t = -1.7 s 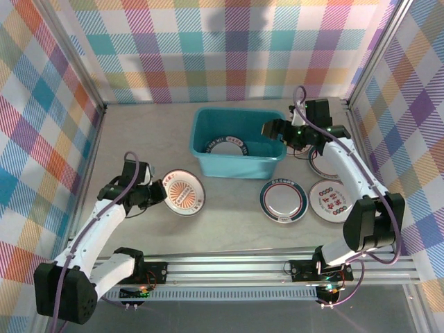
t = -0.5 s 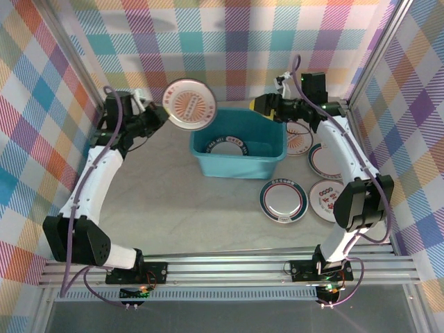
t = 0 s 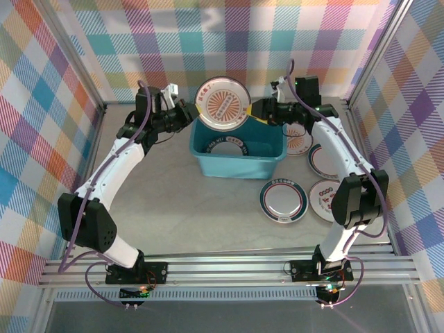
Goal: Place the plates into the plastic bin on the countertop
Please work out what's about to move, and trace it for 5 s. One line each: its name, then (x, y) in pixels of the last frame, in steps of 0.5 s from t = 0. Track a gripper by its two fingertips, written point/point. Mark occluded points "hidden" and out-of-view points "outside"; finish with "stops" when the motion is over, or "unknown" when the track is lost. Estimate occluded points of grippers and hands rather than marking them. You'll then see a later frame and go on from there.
orange sunburst plate: (223, 103) (225, 105) (227, 107) (230, 122) (231, 138) (229, 147) (230, 151) (229, 152) stops
robot's left gripper: (201, 111)/(201, 111) (203, 112)/(203, 112) (204, 116)/(208, 112) (177, 112)/(188, 104) (168, 113)/(179, 105) (171, 121)/(182, 113) (172, 131)/(183, 122) (170, 133)/(181, 125) (171, 130)/(182, 122) (174, 119)/(185, 111) (176, 121)/(187, 114)
robot's right gripper: (247, 112)/(252, 115) (248, 115)/(250, 117) (249, 115)/(249, 115) (253, 127)/(253, 128) (250, 139)/(250, 139) (247, 147)/(248, 147) (244, 146)/(253, 150) (246, 130)/(263, 135) (276, 112)/(297, 115) (302, 121)/(320, 130) (301, 127)/(318, 136)

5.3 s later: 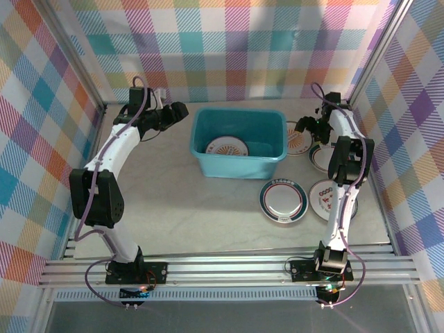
orange sunburst plate: (293, 138) (291, 135) (287, 132) (285, 129) (285, 127) (288, 123) (288, 115) (286, 106) (283, 97) (257, 109) (234, 125)
robot's left gripper: (177, 120)/(188, 112) (178, 120)/(189, 113) (178, 123)/(189, 115) (178, 126)/(189, 118) (178, 124)/(189, 117) (177, 123)/(188, 116) (177, 124)/(188, 117) (177, 125)/(187, 118) (178, 129)/(189, 122) stops
robot's right gripper: (298, 132)/(315, 140) (297, 134)/(309, 141) (296, 137)/(304, 141) (298, 139)/(300, 140) (299, 137)/(299, 138) (303, 131)/(303, 131) (310, 121)/(310, 121) (321, 108)/(321, 108) (318, 101)/(318, 101) (278, 117)/(278, 117) (256, 130)/(256, 130)

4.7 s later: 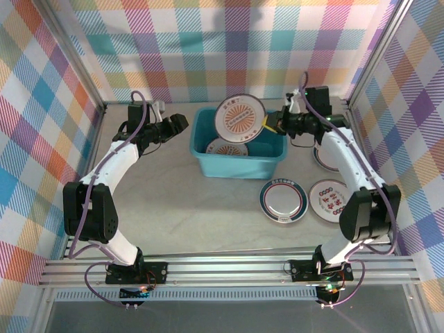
orange sunburst plate: (240, 119) (231, 129) (223, 139) (223, 144) (223, 147) (226, 151) stops
robot's left gripper: (178, 130)/(188, 123) (178, 131)/(189, 124) (180, 134)/(191, 127) (182, 136)/(193, 129) (184, 137)/(194, 130) (184, 137)/(195, 131) (183, 137)/(194, 130) (179, 130)/(191, 124) (180, 127)/(191, 121) stops
robot's right gripper: (264, 123)/(264, 123) (253, 132)/(253, 132) (244, 139)/(244, 139) (243, 145)/(243, 145) (244, 147)/(245, 147) (240, 145)/(250, 151) (239, 135)/(254, 143) (275, 113)/(293, 120) (332, 144)/(346, 162) (342, 157)/(353, 176) (340, 156)/(350, 174)

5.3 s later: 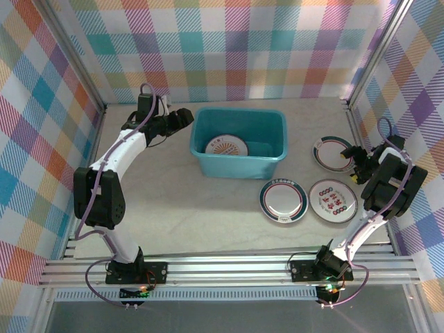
green-rimmed plate: (335, 154) (335, 154) (335, 154) (333, 153) (330, 153) (328, 154) (327, 150) (331, 140) (327, 103) (265, 112) (233, 124)
robot's right gripper: (341, 157)/(350, 174) (341, 155)/(349, 172) (339, 155)/(347, 170) (340, 162)/(344, 171) (339, 168)/(341, 170) (339, 167)/(340, 168) (339, 163)/(339, 164) (343, 155)/(343, 156) (342, 122)/(342, 122) (277, 114)/(277, 114) (252, 131)/(253, 132)

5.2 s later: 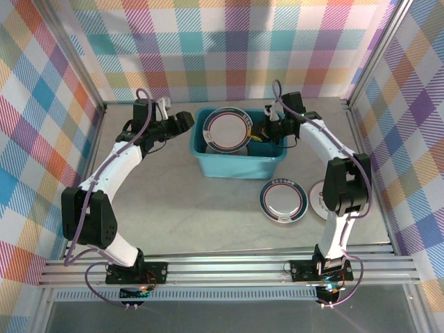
green-rimmed plate: (228, 130) (223, 138) (223, 142) (223, 146) (225, 148) (226, 149) (227, 150) (227, 150) (226, 149) stops
robot's right gripper: (248, 135)/(249, 135) (244, 142)/(244, 142) (243, 147)/(244, 148) (243, 149)/(244, 150) (241, 146)/(249, 151) (240, 139)/(256, 147) (251, 128)/(270, 130) (303, 149)/(320, 158) (286, 152)/(301, 160) (284, 151)/(300, 158) (288, 173)/(303, 182)

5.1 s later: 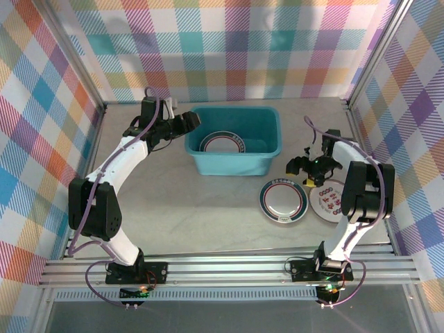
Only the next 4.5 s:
green-rimmed plate: (284, 200) (283, 201) (279, 204) (273, 207) (269, 210) (265, 211) (262, 213) (258, 212) (256, 208) (257, 204)
robot's left gripper: (187, 127)/(199, 121) (188, 127)/(199, 121) (188, 127)/(200, 122) (189, 128)/(201, 122) (189, 128)/(201, 123) (171, 135)/(181, 128) (165, 159)/(174, 149) (167, 167)/(175, 156) (166, 165)/(175, 155) (165, 151)/(174, 142)
robot's right gripper: (287, 175)/(303, 183) (284, 179)/(300, 185) (282, 183)/(297, 189) (277, 187)/(291, 191) (273, 195)/(285, 198) (274, 200)/(291, 206) (274, 205)/(286, 210) (275, 209)/(281, 212) (275, 209)/(277, 209) (283, 197)/(284, 197)

